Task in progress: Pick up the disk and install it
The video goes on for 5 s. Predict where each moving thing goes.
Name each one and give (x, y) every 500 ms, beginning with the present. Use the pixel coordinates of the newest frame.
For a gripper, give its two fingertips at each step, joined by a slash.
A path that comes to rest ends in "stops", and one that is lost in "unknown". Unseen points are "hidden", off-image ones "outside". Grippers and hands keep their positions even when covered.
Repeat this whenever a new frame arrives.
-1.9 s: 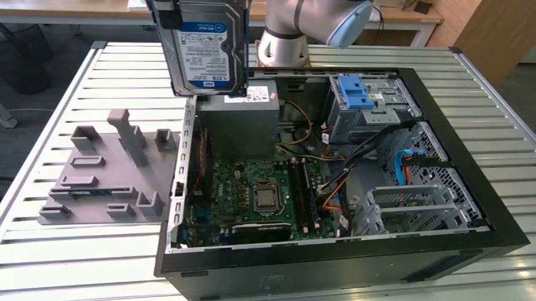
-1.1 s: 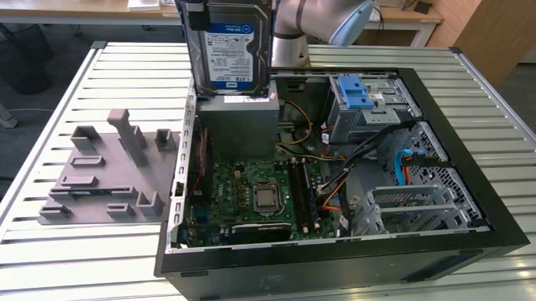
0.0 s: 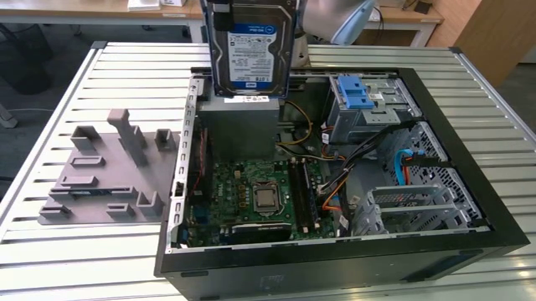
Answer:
hard drive in blue caddy: (251, 46) (253, 48) (254, 50) (256, 52) (257, 54) (260, 55) (263, 55) (266, 55) (276, 55) stops
black two-finger gripper: (223, 29)/(224, 21) (224, 31)/(226, 23) (226, 33)/(227, 25) (227, 36)/(228, 27) (229, 38)/(230, 28) (232, 38)/(232, 29) (235, 38)/(236, 29) (239, 38)/(240, 29) (249, 39)/(249, 30) stops

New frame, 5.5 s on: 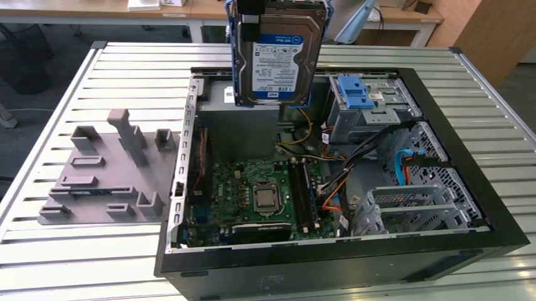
hard drive in blue caddy: (276, 55) (277, 59) (278, 62) (280, 72) (289, 75) (299, 78) (310, 80) (314, 90) (318, 100) (322, 110) (330, 113)
black two-finger gripper: (250, 39)/(250, 30) (250, 43)/(250, 34) (251, 46)/(251, 37) (252, 57)/(252, 47) (260, 61)/(260, 50) (272, 64)/(271, 53) (286, 66)/(284, 55) (288, 77)/(287, 66) (291, 89)/(289, 77) (293, 100)/(292, 87) (304, 104)/(302, 91)

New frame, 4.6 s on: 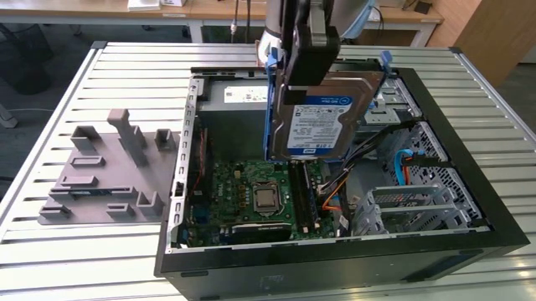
hard drive in blue caddy: (322, 112) (332, 114) (337, 118) (341, 123) (347, 130) (354, 134) (361, 139) (368, 143) (376, 147) (389, 148) (396, 149)
black two-finger gripper: (294, 102)/(292, 89) (307, 105)/(304, 92) (311, 109)/(308, 96) (315, 115)/(312, 102) (320, 123)/(317, 110) (328, 128)/(324, 115) (336, 134)/(332, 120) (344, 139)/(340, 125) (354, 144)/(349, 130) (369, 145)/(363, 130) (378, 145)/(371, 130)

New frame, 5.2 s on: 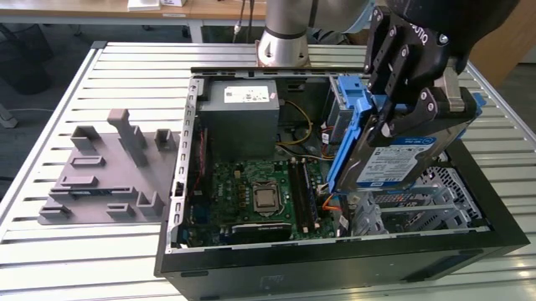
hard drive in blue caddy: (399, 149) (401, 150) (407, 151) (420, 151) (427, 152) (433, 153) (439, 155) (444, 156) (448, 157) (450, 158) (451, 160)
black two-finger gripper: (381, 145)/(374, 130) (383, 147)/(376, 133) (390, 149)/(383, 135) (404, 149)/(397, 135) (412, 150)/(405, 136) (419, 151)/(411, 137) (426, 153)/(418, 139) (432, 154)/(424, 140) (435, 154)/(427, 140) (438, 156)/(429, 142) (440, 157)/(431, 143)

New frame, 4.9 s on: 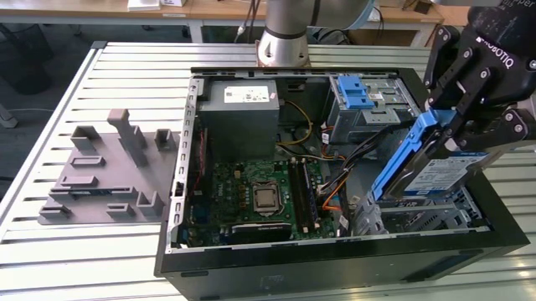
hard drive in blue caddy: (451, 160) (451, 161) (451, 162) (450, 164) (449, 165) (448, 167) (445, 169) (442, 171) (440, 175) (438, 177) (436, 179)
black two-finger gripper: (440, 157)/(431, 143) (440, 159)/(431, 145) (440, 160)/(431, 146) (439, 162)/(430, 148) (437, 164)/(429, 149) (436, 165)/(427, 151) (434, 168)/(425, 153) (431, 170)/(423, 156) (428, 174)/(420, 160) (426, 176)/(418, 162) (423, 178)/(416, 165)

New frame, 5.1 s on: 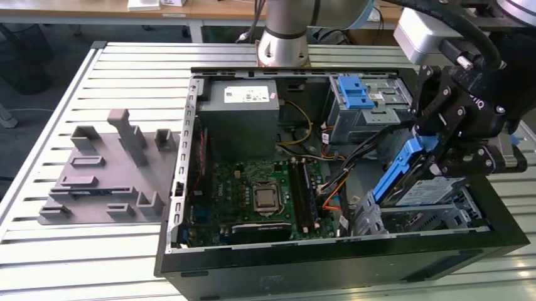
hard drive in blue caddy: (435, 180) (433, 182) (430, 184) (428, 186) (426, 188) (424, 190) (422, 192) (420, 195) (415, 200) (410, 204) (406, 209)
black two-finger gripper: (423, 179)/(415, 166) (421, 182)/(413, 169) (418, 184)/(411, 171) (415, 186)/(409, 173) (413, 189)/(407, 175) (412, 191)/(405, 178) (410, 193)/(403, 180) (408, 195)/(401, 182) (407, 198)/(399, 180) (406, 200)/(398, 177) (405, 203)/(396, 175)

